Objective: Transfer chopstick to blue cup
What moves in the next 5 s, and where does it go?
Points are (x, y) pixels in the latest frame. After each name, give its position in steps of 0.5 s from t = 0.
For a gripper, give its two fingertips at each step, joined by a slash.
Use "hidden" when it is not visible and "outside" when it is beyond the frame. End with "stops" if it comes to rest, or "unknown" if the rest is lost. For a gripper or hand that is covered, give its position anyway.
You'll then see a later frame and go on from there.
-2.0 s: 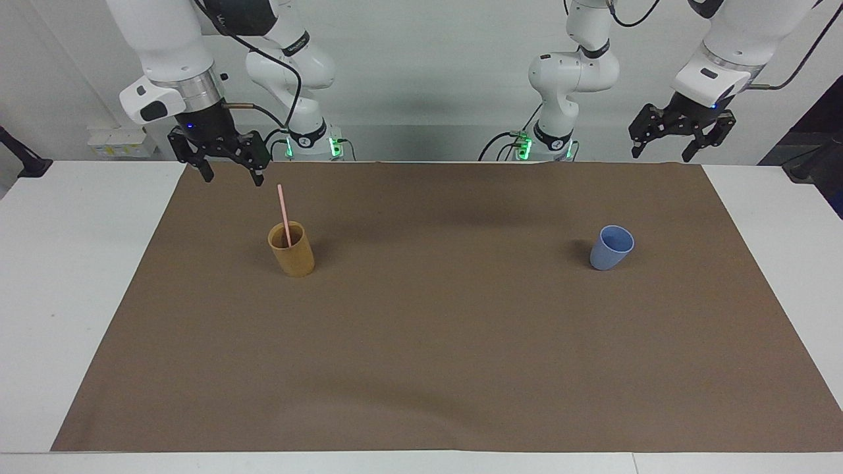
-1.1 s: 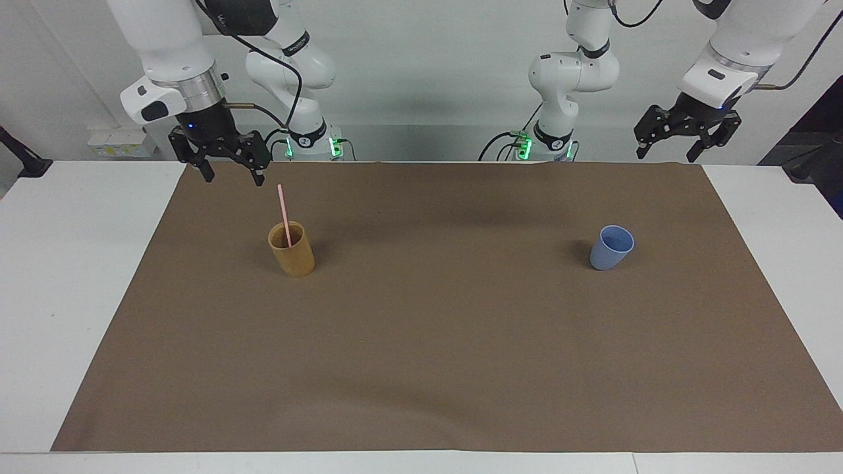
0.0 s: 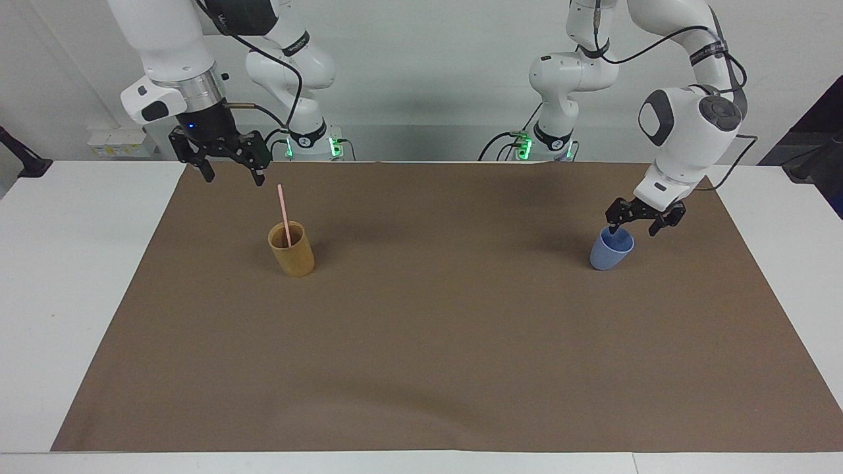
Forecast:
blue cup: (611, 248) (611, 248) (611, 248) (601, 251) (511, 243) (478, 240) stops
robot's left gripper: (614, 232)/(651, 234) (613, 244)/(648, 245) (624, 248)/(632, 248) (619, 251)/(621, 252) (526, 244)/(528, 244) (492, 239)/(493, 239) (491, 242)/(495, 242) (478, 239)/(510, 239) (515, 185)/(558, 187) (620, 187)/(665, 193) (630, 182)/(676, 186)
robot's right gripper: (213, 179)/(259, 183) (213, 179)/(259, 183) (213, 179)/(259, 183) (213, 179)/(260, 183) (214, 180)/(260, 184) (225, 195)/(269, 199) (240, 203)/(281, 207) (262, 201)/(301, 203) (268, 199)/(300, 200) (282, 202)/(286, 202) (271, 188)/(274, 188)

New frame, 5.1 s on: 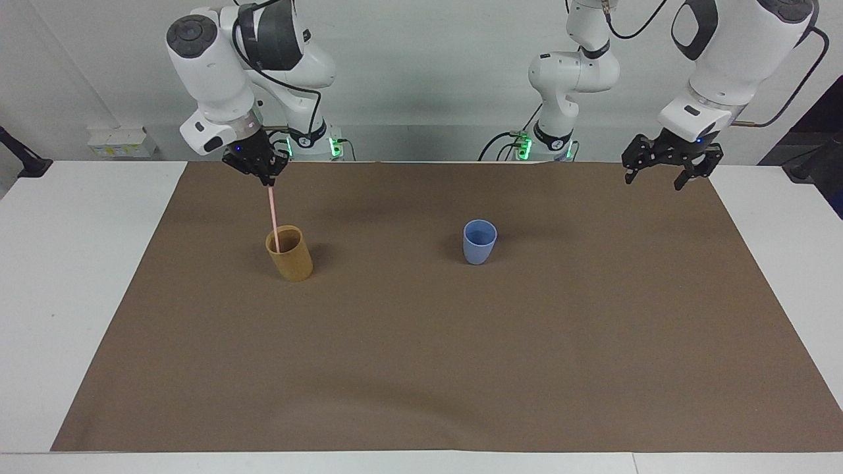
pink chopstick: (274, 220) (284, 189) (338, 177) (408, 167) (474, 180) (492, 193) (482, 209) (482, 220) stops
robot's left gripper: (630, 181)/(676, 186) (639, 180)/(685, 184) (654, 178)/(700, 183) (654, 178)/(700, 182) (651, 177)/(696, 180) (649, 176)/(693, 178) (647, 171)/(690, 172) stops
robot's right gripper: (267, 182)/(271, 182) (270, 147)/(274, 146) (328, 134)/(331, 134) (407, 116)/(410, 116) (476, 144)/(479, 145) (492, 158)/(495, 159) (482, 172)/(485, 173) (479, 187)/(484, 189) (460, 191)/(486, 201) (379, 220)/(414, 231) (264, 208)/(304, 218)

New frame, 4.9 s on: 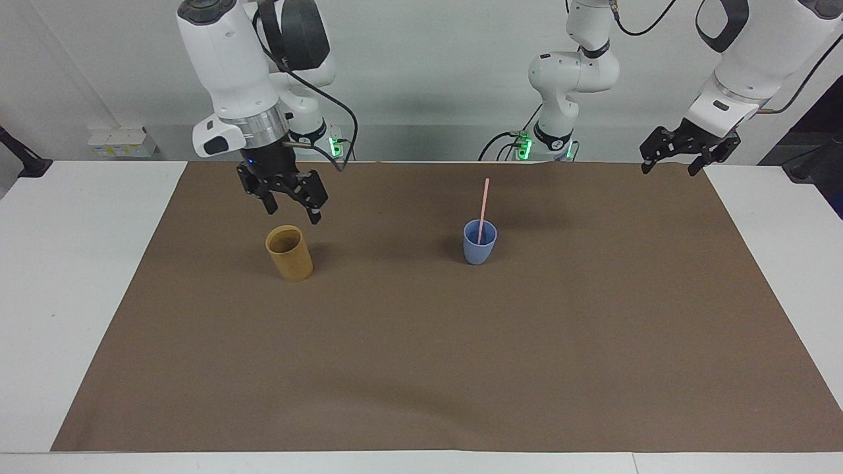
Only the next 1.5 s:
robot's right gripper: (275, 212)/(315, 221) (225, 179)/(269, 188) (206, 172)/(253, 178) (212, 172)/(259, 178)

